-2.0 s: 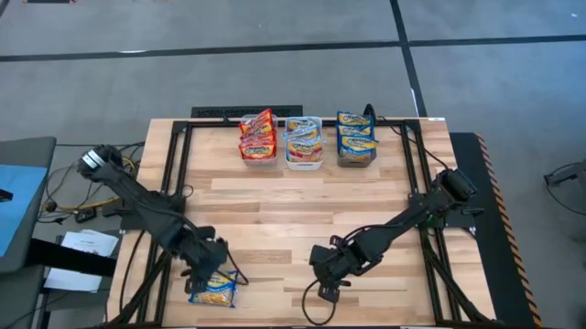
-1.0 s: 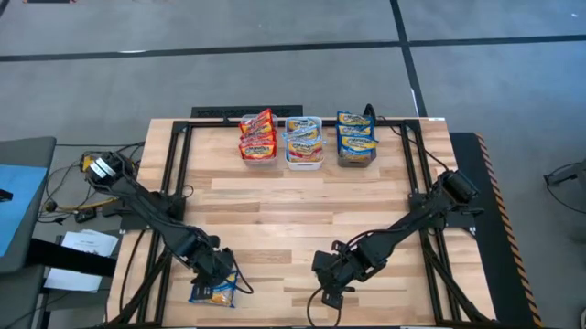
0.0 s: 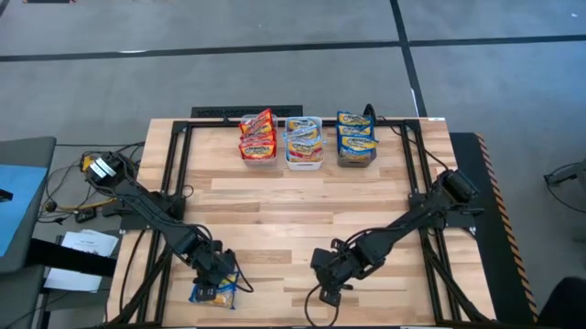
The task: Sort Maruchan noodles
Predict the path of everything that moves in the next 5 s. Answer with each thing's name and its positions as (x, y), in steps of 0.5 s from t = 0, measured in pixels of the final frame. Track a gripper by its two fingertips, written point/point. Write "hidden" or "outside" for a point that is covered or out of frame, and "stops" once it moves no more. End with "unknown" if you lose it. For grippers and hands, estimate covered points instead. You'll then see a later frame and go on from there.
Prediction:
blue Maruchan noodle packet: (214, 289) (228, 287) (261, 257) (272, 240) (276, 235) (278, 232) (280, 228) (285, 226) (290, 224) (291, 223) (294, 216)
robot's left gripper: (219, 279)/(218, 287) (232, 280)/(232, 280) (260, 254)/(260, 254) (271, 238)/(271, 238) (273, 233)/(273, 233) (274, 230)/(274, 230) (277, 227)/(277, 227) (281, 225)/(281, 225) (286, 218)/(286, 218) (288, 214)/(288, 214) (286, 209)/(286, 209)
robot's right gripper: (320, 285)/(323, 273) (317, 267)/(322, 256) (320, 245)/(323, 234) (316, 247)/(317, 235) (297, 234)/(298, 223) (288, 226)/(288, 214) (284, 227)/(284, 215) (286, 224)/(286, 210) (287, 224)/(289, 212) (289, 218)/(289, 218) (296, 218)/(296, 218)

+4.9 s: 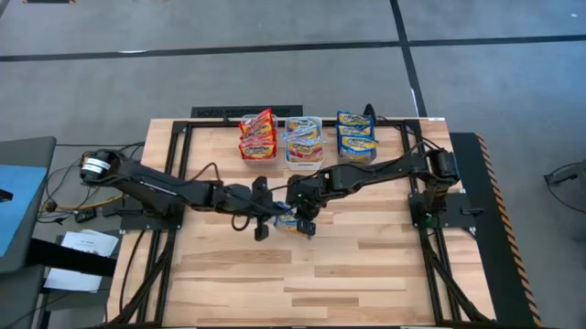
blue Maruchan noodle packet: (291, 218) (306, 207) (328, 177) (353, 153) (358, 146) stops
robot's left gripper: (287, 211)/(287, 211) (282, 204)/(282, 204) stops
robot's right gripper: (295, 219)/(295, 219) (308, 209)/(308, 209) (327, 184)/(327, 184) (357, 153)/(357, 152) (362, 142)/(362, 142) (359, 147)/(359, 147) (361, 143)/(361, 141) (361, 141)/(361, 135) (370, 154)/(371, 148) (368, 158)/(371, 153) (364, 159)/(367, 154)

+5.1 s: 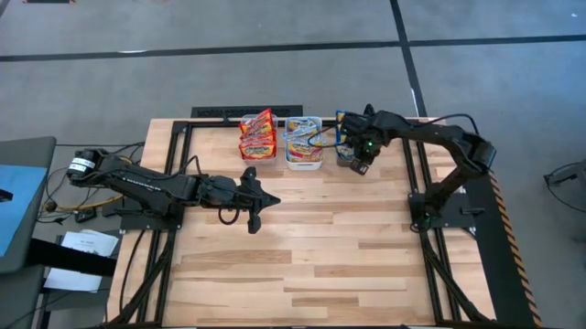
robot's left gripper: (281, 200)/(281, 200) (281, 200)/(281, 200) (280, 201)/(280, 201) (279, 201)/(279, 201) (265, 207)/(265, 207) (245, 208)/(245, 208) (236, 211)/(236, 211) (232, 207)/(232, 207) stops
robot's right gripper: (366, 159)/(369, 155) (368, 154)/(371, 149) (363, 155)/(367, 150) (369, 157)/(373, 152) (358, 158)/(361, 153) (354, 177)/(355, 171) (353, 195)/(353, 190) (355, 198)/(355, 192) (366, 193)/(365, 187) stops

